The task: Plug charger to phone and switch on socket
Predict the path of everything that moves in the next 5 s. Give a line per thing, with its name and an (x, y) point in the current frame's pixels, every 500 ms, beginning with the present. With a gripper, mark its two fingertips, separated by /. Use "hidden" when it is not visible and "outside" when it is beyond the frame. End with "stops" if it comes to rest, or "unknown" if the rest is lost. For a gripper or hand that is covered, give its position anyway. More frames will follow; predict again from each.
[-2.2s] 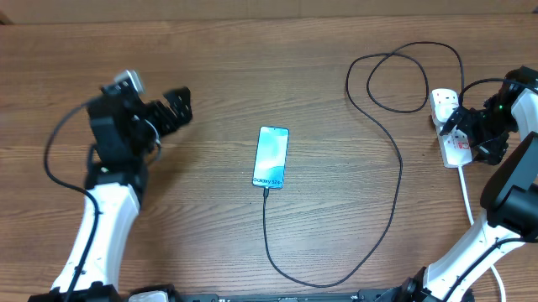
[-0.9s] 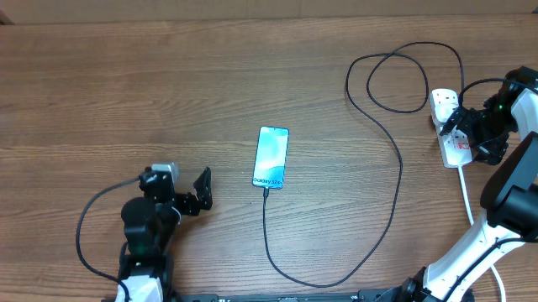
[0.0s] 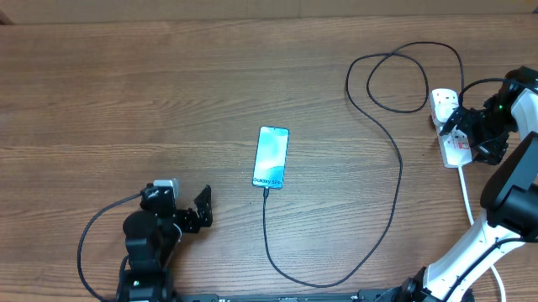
robot's left gripper: (172, 188)/(208, 189) (155, 176)/(198, 180) (140, 177)/(186, 177) stops
robot's right gripper: (443, 135)/(475, 158) (443, 135)/(475, 158) (443, 135)/(475, 158) (443, 135)/(475, 158) (443, 135)/(475, 158) (443, 135)/(475, 158) (450, 130)/(482, 153) (484, 100)/(522, 127) (512, 85)/outside (463, 76)/(511, 96) (408, 124)/(448, 137)

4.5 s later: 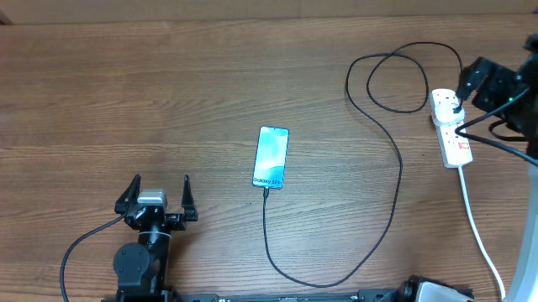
robot's right gripper: (463, 76)/(511, 96) (408, 124)/(448, 137) (385, 165)/(420, 176) (384, 165)/(419, 174) (381, 184)/(417, 191) (382, 188)/(418, 196) (383, 190)/(420, 198) (386, 183)/(423, 190) (383, 175)/(422, 176) (381, 172)/(422, 168) (383, 172)/(426, 166)

